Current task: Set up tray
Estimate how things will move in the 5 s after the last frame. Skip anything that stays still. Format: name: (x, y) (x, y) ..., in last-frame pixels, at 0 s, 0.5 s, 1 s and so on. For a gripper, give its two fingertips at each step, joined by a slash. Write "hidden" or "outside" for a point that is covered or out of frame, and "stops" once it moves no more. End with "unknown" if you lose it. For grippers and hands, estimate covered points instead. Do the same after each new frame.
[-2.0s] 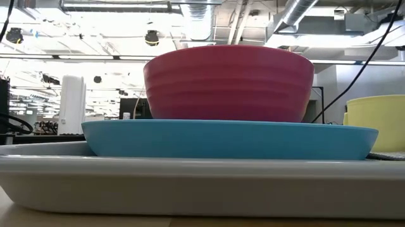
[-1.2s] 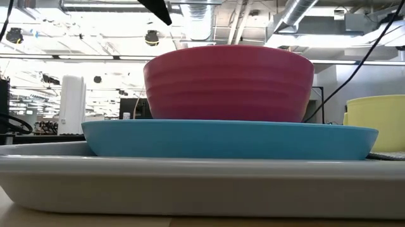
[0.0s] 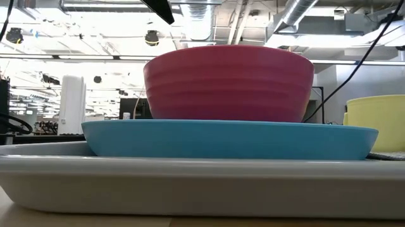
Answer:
robot's left gripper: (173, 25)/(174, 25) (168, 31)/(168, 32) (151, 53)/(152, 56) (146, 99)/(142, 100) (151, 128)/(145, 130) (148, 147)/(142, 149) (154, 137)/(153, 137) (235, 13)/(235, 13) outside outside outside
robot's right gripper: outside outside outside outside (395, 62)/(398, 73) (390, 62)/(394, 73) (331, 63)/(339, 69) (286, 14)/(296, 19) outside outside outside

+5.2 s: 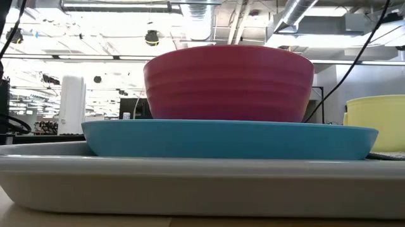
iridescent metal fork: hidden hidden (265, 0) hidden hidden hidden hidden (349, 31) (390, 118) (399, 139) (399, 136)
robot's right gripper: outside outside outside outside outside outside outside (370, 30)/(370, 30) outside outside outside

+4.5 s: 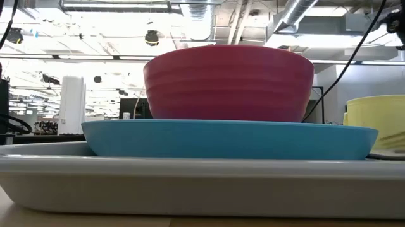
iridescent metal fork: (399, 139) (399, 136) (399, 138) (400, 141) (400, 144) (400, 145) stops

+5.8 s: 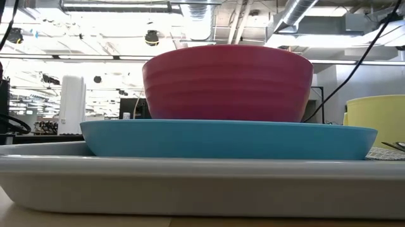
iridescent metal fork: (400, 148) (400, 148) (400, 148) (399, 151) (398, 153) (395, 144) (393, 133) (395, 139) (394, 153) stops

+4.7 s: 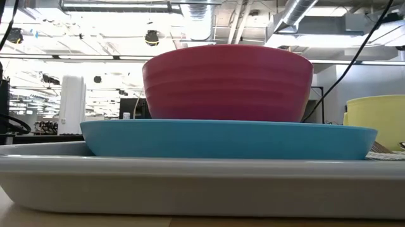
iridescent metal fork: (394, 153) (394, 153) (394, 153) (394, 153) (394, 153) (394, 153) (394, 153) (375, 151) (360, 151) stops
grey tray: (212, 180) (212, 180) (212, 180) (212, 180) (212, 180) (212, 180) (212, 180) (207, 176) (202, 172) stops
blue plate: (228, 142) (228, 142) (228, 142) (228, 142) (228, 142) (228, 142) (228, 142) (207, 140) (190, 139) stops
pink bowl: (227, 95) (227, 95) (227, 95) (227, 95) (227, 95) (227, 95) (227, 95) (210, 97) (197, 99) stops
yellow mug: (380, 125) (380, 125) (380, 125) (380, 125) (380, 125) (380, 125) (380, 125) (364, 125) (351, 125) stops
grey cloth napkin: (387, 156) (387, 156) (387, 156) (387, 156) (387, 156) (387, 156) (387, 156) (377, 153) (369, 151) stops
metal spoon: (403, 146) (403, 146) (403, 146) (403, 146) (403, 146) (403, 146) (403, 146) (391, 146) (380, 147) stops

